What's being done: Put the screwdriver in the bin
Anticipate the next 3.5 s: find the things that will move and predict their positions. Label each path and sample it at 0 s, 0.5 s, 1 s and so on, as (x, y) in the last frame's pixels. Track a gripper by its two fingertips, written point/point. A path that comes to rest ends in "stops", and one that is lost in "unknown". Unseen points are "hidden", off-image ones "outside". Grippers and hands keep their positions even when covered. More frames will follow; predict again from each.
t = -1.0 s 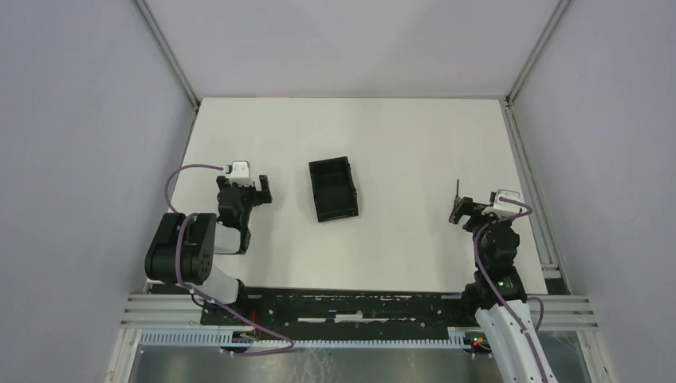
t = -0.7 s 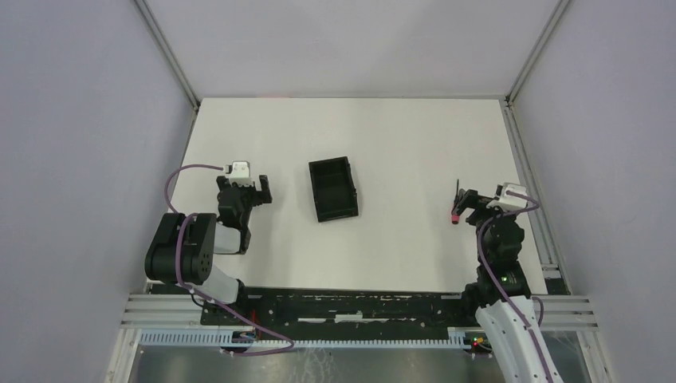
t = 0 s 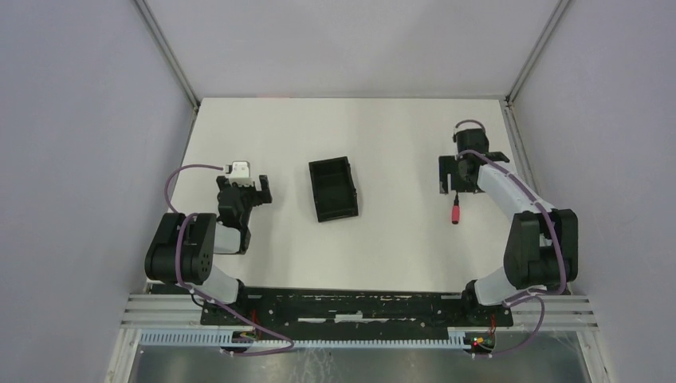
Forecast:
red-handled screwdriver: (456, 202) (456, 202) (457, 167) (389, 157) (333, 178) (333, 190) (336, 195) (336, 195)
robot's right gripper: (446, 190)/(474, 190) (454, 207)/(457, 207) (457, 172)/(458, 172) (395, 158)/(395, 158) (333, 180)/(334, 180) (335, 194)/(343, 188) (325, 180)/(350, 163) (422, 170)/(455, 169)

